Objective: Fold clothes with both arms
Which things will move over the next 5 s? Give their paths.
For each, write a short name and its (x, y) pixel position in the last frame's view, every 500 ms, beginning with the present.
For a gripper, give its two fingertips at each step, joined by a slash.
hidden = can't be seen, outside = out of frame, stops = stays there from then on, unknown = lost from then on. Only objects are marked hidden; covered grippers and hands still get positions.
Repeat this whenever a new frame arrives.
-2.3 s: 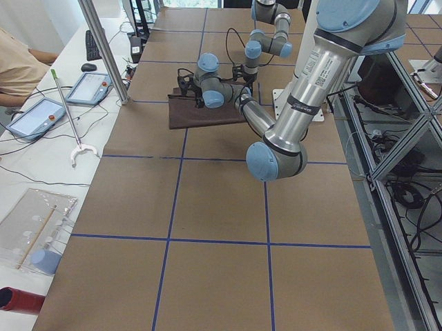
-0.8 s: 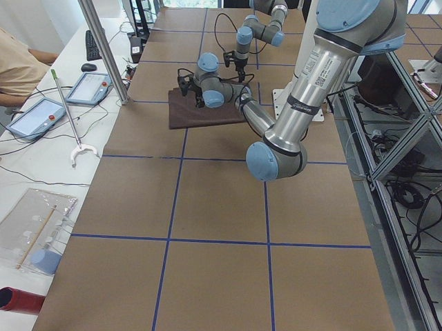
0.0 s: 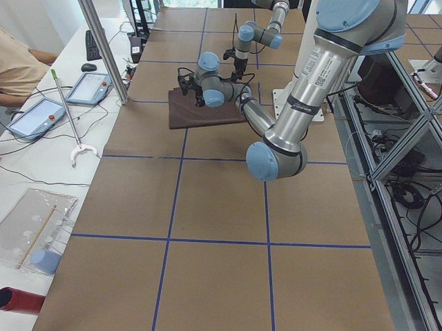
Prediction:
dark brown T-shirt: (209, 105) (209, 105) (209, 105) (209, 105) (210, 105) (211, 105) (215, 103) (218, 102) stops
robot's left gripper: (197, 105)/(192, 89) (197, 104)/(192, 88) (198, 103)/(192, 88) (198, 104)/(192, 88) (198, 104)/(192, 88) (198, 104)/(192, 88) (231, 106)/(223, 92) (258, 120)/(250, 108) (265, 124)/(258, 114) (266, 124)/(261, 117) (265, 122)/(264, 120)
robot's right gripper: (234, 86)/(240, 80) (236, 86)/(243, 82) (239, 87)/(245, 83) (240, 86)/(246, 83) (246, 86)/(246, 86) (247, 85)/(247, 85) (252, 82)/(252, 82) stops

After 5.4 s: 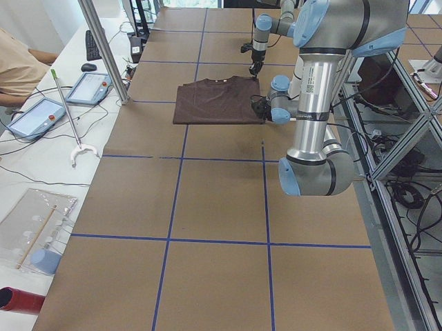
dark brown T-shirt: (218, 102) (221, 101) (225, 100) (225, 99) (226, 99) (226, 99) (221, 99) (214, 100) (207, 100) stops
robot's left gripper: (265, 118)/(265, 117) (266, 113)/(266, 113) (266, 121)/(263, 116) (267, 121)/(263, 115) (269, 122)/(265, 117) (268, 117)/(268, 117) (266, 98)/(265, 98) (229, 90)/(229, 90) (206, 94)/(206, 94) (180, 108)/(179, 106) (170, 113)/(168, 100)
robot's right gripper: (254, 80)/(254, 80) (258, 76)/(258, 76) (259, 76)/(259, 76) (259, 76)/(259, 76) (259, 76)/(259, 76) (259, 76)/(259, 76) (258, 72)/(258, 72) (230, 63)/(230, 63) (207, 65)/(208, 65) (184, 75)/(186, 74) (170, 65)/(178, 62)

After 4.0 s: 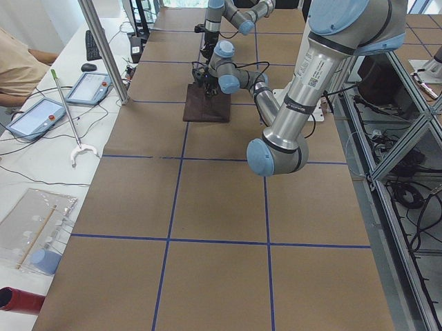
robot's left gripper: (206, 94)/(206, 93) (180, 108)/(180, 106) (170, 113)/(168, 100) (180, 130)/(183, 114) (171, 168)/(182, 153) (184, 205)/(194, 185) (193, 214)/(201, 192) (193, 210)/(201, 188) (186, 201)/(196, 180) (185, 189)/(195, 167) (202, 202)/(209, 179)
robot's right gripper: (208, 65)/(208, 65) (185, 75)/(187, 74) (170, 65)/(178, 62) (179, 47)/(186, 43) (194, 23)/(196, 18) (205, 11)/(205, 5) (208, 11)/(208, 5) stops

